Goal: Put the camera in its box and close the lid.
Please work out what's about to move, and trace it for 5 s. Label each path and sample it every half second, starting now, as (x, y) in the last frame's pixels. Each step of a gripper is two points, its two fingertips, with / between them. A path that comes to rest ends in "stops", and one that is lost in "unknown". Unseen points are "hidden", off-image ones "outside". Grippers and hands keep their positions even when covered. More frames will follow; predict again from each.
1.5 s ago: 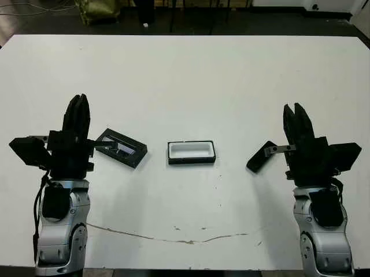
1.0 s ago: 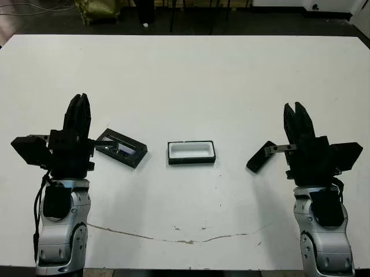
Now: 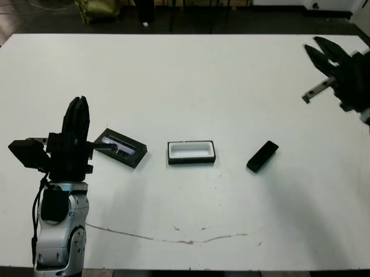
small black camera: (262, 156) (262, 156) (262, 156) (262, 156) (262, 156) (263, 157) (263, 159) (264, 162) (265, 163) (267, 166) (269, 169)
right gripper: (304, 45)/(314, 38) (288, 72)/(294, 65) (271, 99)/(273, 92) (263, 118)/(264, 111) (261, 131)/(262, 125) (261, 138)/(261, 132) (259, 143)/(259, 137) (261, 147)/(261, 141) (268, 149)/(267, 143) (275, 154)/(274, 147) (281, 159)/(280, 152)

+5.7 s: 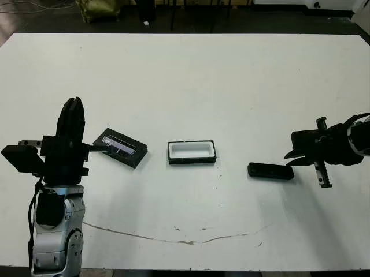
right gripper: (286, 165)/(284, 158) (285, 172)/(283, 166) (285, 173)/(283, 165) (287, 168)/(285, 161) (291, 149)/(290, 141) (293, 129)/(299, 115) (280, 163)/(294, 130) (273, 177)/(284, 142) (271, 179)/(276, 153) (269, 179)/(271, 161) (271, 182)/(275, 151)

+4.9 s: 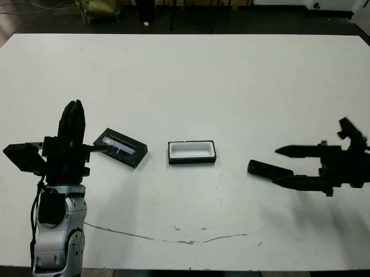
small black camera: (271, 172) (271, 172) (271, 172) (270, 171) (269, 169) (269, 167) (267, 144) (239, 122) (207, 139) (202, 130) (199, 132)
right gripper: (271, 181)/(275, 151) (271, 186)/(276, 151) (269, 194)/(275, 159) (271, 191)/(280, 161) (274, 182)/(279, 167) (276, 179)/(280, 167) (274, 156)/(277, 146) (248, 134)/(249, 120) (219, 147)/(216, 132) (214, 139)/(212, 123) (211, 141)/(210, 124)

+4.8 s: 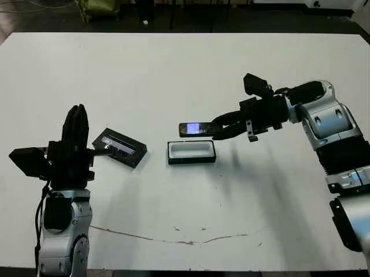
small black camera: (201, 129) (197, 136) (198, 143) (199, 142) (197, 142) (196, 143) (194, 145) (193, 147) (191, 148) stops
right gripper: (212, 138)/(211, 122) (209, 144)/(208, 128) (210, 150)/(208, 134) (211, 148)/(209, 133) (210, 148)/(207, 133) (208, 148)/(205, 133) (206, 150)/(204, 135) (205, 152)/(202, 137) (203, 153)/(201, 138) stops

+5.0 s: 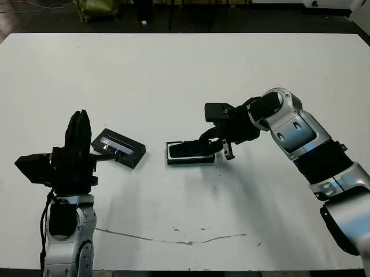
left gripper: (78, 111)/(84, 110) (78, 111)/(84, 110) (78, 111)/(84, 110) (78, 111)/(84, 110) (78, 110)/(84, 109) (78, 109)/(84, 108) (81, 102)/(87, 102) (109, 76)/(115, 80) (146, 97)/(148, 102) (153, 119)/(154, 124) (150, 131)/(149, 137)
right gripper: (202, 154)/(199, 140) (202, 154)/(199, 139) (197, 165)/(192, 138) (199, 159)/(194, 122) (216, 135)/(220, 105) (245, 107)/(259, 95) (275, 113)/(283, 109) (278, 118)/(286, 115) (283, 121)/(291, 118) stops

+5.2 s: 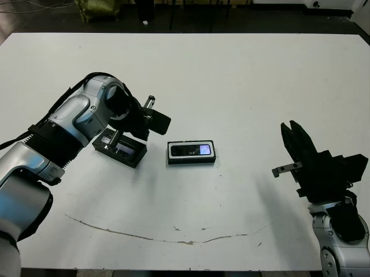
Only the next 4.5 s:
black box lid: (120, 148) (118, 150) (115, 154) (109, 158) (99, 161) (92, 161) (86, 160) stops
left gripper: (149, 136)/(147, 141) (147, 143)/(145, 149) (143, 149)/(140, 155) (130, 154)/(127, 160) (119, 162)/(116, 168) (113, 169)/(108, 175) (107, 173)/(103, 179) (118, 165)/(115, 171) (127, 137)/(129, 143) (76, 136)/(93, 139)
right gripper: (282, 123)/(291, 121) (282, 123)/(291, 121) (283, 125)/(292, 122) (284, 125)/(292, 123) (284, 126)/(292, 123) (283, 126)/(292, 124) (282, 127)/(290, 124) (279, 128)/(288, 126) (276, 129)/(285, 126) (275, 131)/(283, 129)

